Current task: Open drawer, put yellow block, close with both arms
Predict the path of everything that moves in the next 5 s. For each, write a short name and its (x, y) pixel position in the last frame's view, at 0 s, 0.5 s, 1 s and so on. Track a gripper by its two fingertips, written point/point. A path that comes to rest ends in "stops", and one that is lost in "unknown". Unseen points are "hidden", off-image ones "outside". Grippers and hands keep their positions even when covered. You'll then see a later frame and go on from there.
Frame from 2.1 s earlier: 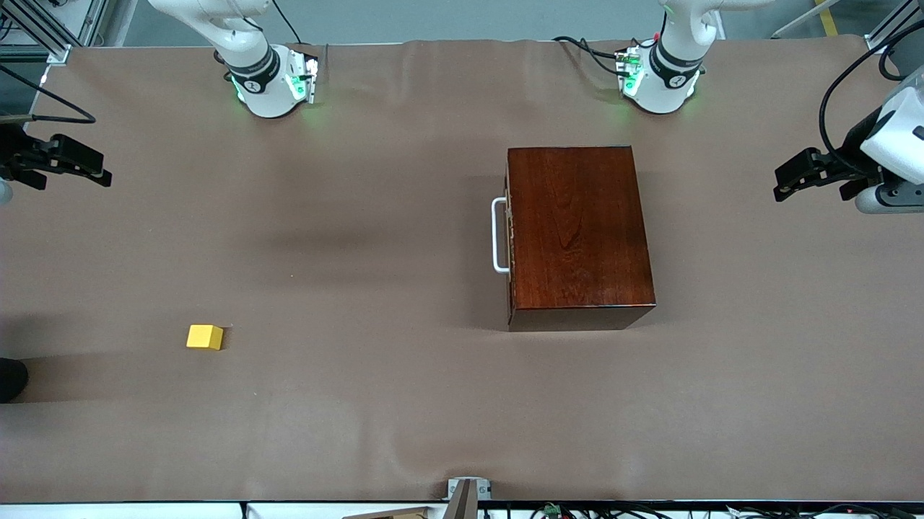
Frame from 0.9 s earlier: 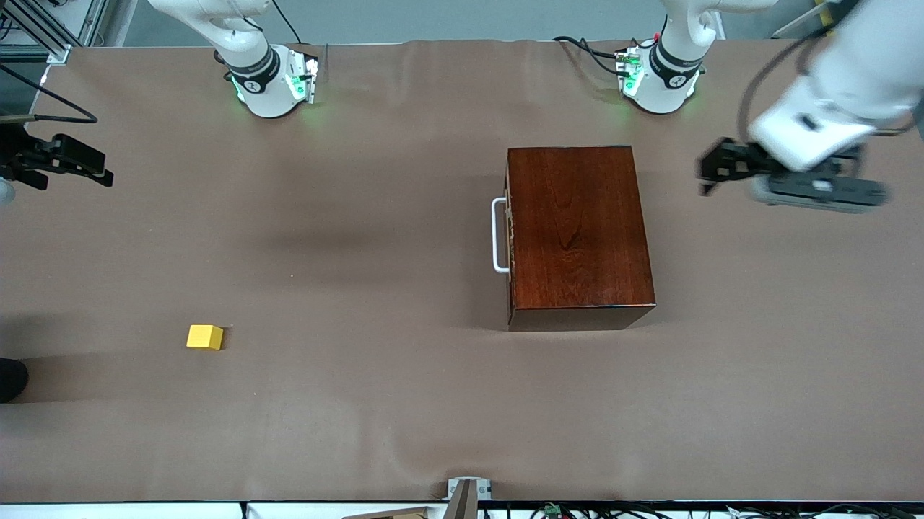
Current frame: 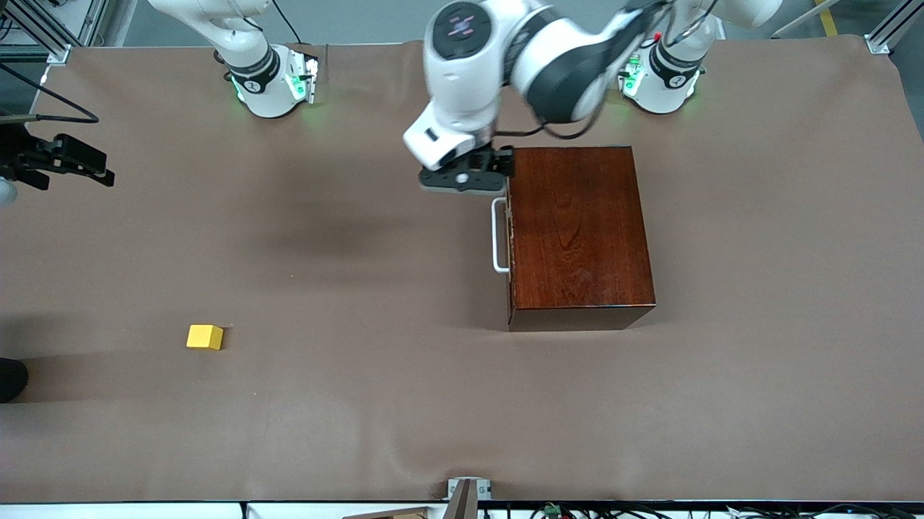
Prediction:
wooden drawer with white handle: (564, 236) (564, 236) (564, 236) (564, 236) (563, 236) (551, 236) (536, 236) (530, 236) (524, 236) stops
robot's left gripper: (445, 179)/(493, 183) (451, 210)/(493, 210) (456, 226)/(496, 225) (462, 233)/(501, 230) (457, 237)/(496, 234) (445, 238)/(485, 236) (425, 238)/(465, 237) (421, 237)/(462, 237) (415, 236)/(455, 236) stops
robot's right gripper: (51, 184)/(111, 180) (51, 184)/(111, 180) (51, 184)/(111, 181) (51, 184)/(111, 181) (52, 184)/(112, 181) (53, 189)/(113, 185) (72, 225)/(128, 223) (109, 265)/(159, 264) (127, 309)/(173, 309) (141, 325)/(184, 326) (158, 332)/(199, 332)

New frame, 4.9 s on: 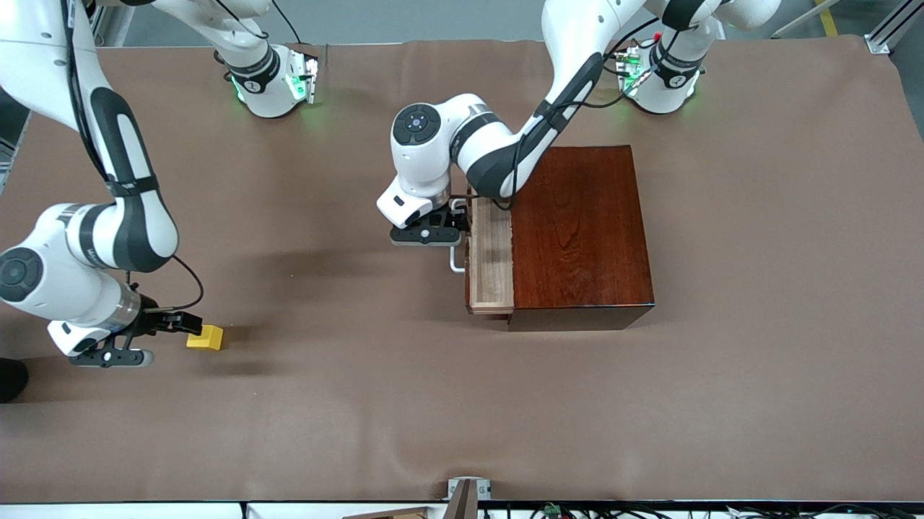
wooden drawer with white handle: (521, 236) (511, 236) (504, 236) (491, 236) stops
yellow block: (205, 337) (205, 337) (205, 337) (205, 337) (204, 337) (204, 337) (202, 337) (198, 334) (209, 323) (225, 312) (266, 304)
robot's left gripper: (412, 235)/(453, 235) (402, 232)/(442, 235) (395, 230)/(435, 234) (381, 227)/(422, 232) (361, 219)/(404, 225) (418, 227)/(468, 225) (596, 224)/(654, 219) (733, 214)/(792, 206) (777, 214)/(838, 214) stops
robot's right gripper: (155, 331)/(197, 331) (169, 334)/(209, 333) (178, 337)/(217, 338) (182, 337)/(219, 341) (189, 340)/(213, 343) (190, 341)/(212, 344) (186, 342)/(209, 344) (185, 340)/(210, 340) (194, 328)/(218, 328) (218, 318)/(244, 310) (250, 317)/(272, 298)

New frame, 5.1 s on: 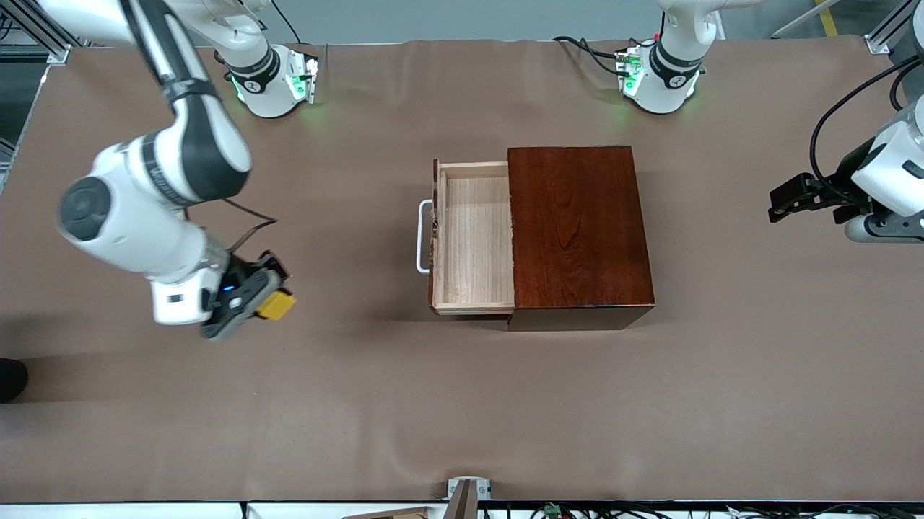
yellow block: (274, 303) (382, 263) (431, 247) (466, 239) stops
robot's left gripper: (773, 218)/(834, 218) (775, 218)/(836, 218) (775, 218)/(836, 218) (775, 218)/(836, 218) (775, 219)/(836, 219) (776, 223)/(837, 224) (777, 224)/(838, 224) (776, 223)/(836, 224) (774, 223)/(834, 224) (751, 224)/(809, 228) (647, 199)/(704, 217)
robot's right gripper: (265, 314)/(286, 293) (377, 275)/(388, 249) (432, 260)/(433, 235) (471, 243)/(468, 220) (475, 253)/(472, 230) (479, 255)/(476, 222) (476, 255)/(476, 214) (392, 299)/(408, 256) (268, 338)/(304, 301) (121, 336)/(174, 307) (97, 293)/(152, 274)

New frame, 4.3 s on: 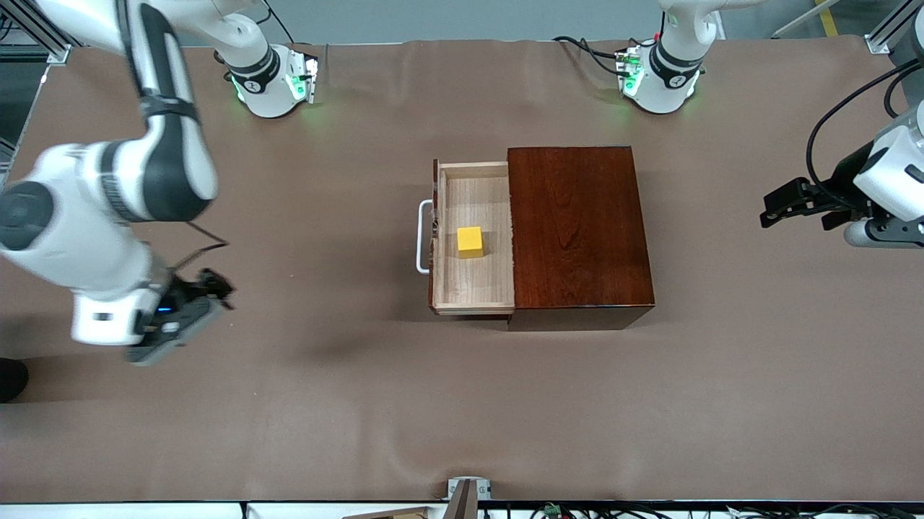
wooden drawer with white handle: (488, 236) (488, 236) (488, 236) (488, 236) (488, 236) (495, 236) (507, 236) (520, 236) (542, 236) (564, 236) (564, 236)
yellow block: (469, 242) (469, 242) (469, 242) (469, 242) (469, 242) (476, 242) (488, 241) (499, 241) hidden hidden hidden
robot's left gripper: (764, 223)/(822, 225) (695, 216)/(753, 228) (581, 179)/(635, 205) (454, 166)/(481, 209) (418, 211)/(419, 253) (418, 224)/(418, 263) (432, 225)/(432, 264) (458, 221)/(458, 260) (497, 224)/(498, 265) (504, 226)/(504, 266) (508, 229)/(507, 269)
robot's right gripper: (179, 340)/(225, 307) (91, 313)/(146, 290) (103, 266)/(155, 252) (113, 223)/(167, 214) (110, 196)/(164, 191) (97, 190)/(153, 187) (83, 192)/(142, 187) (66, 194)/(127, 186) (66, 186)/(126, 179) (57, 185)/(118, 179) (53, 185)/(113, 179)

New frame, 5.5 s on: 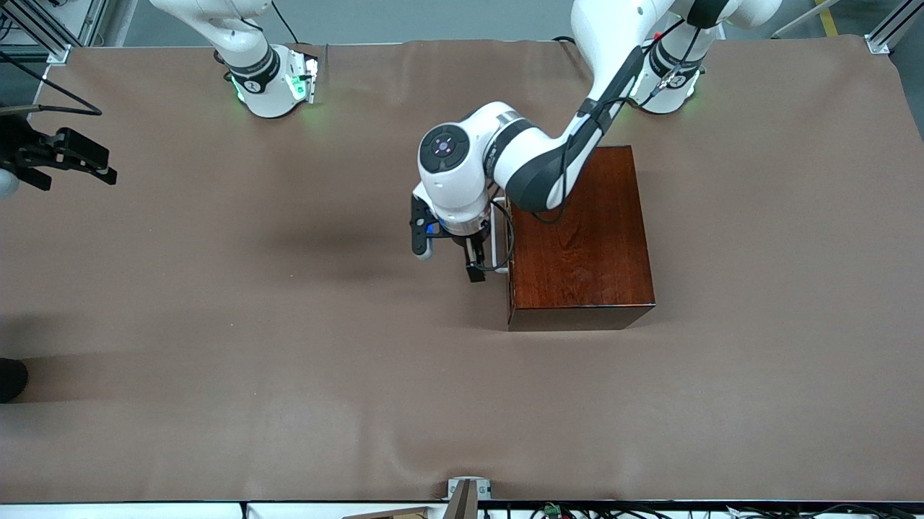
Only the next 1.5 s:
robot's left gripper: (473, 235)/(477, 274) (501, 243)/(534, 281) (685, 269)/(744, 287) (769, 235)/(830, 243)

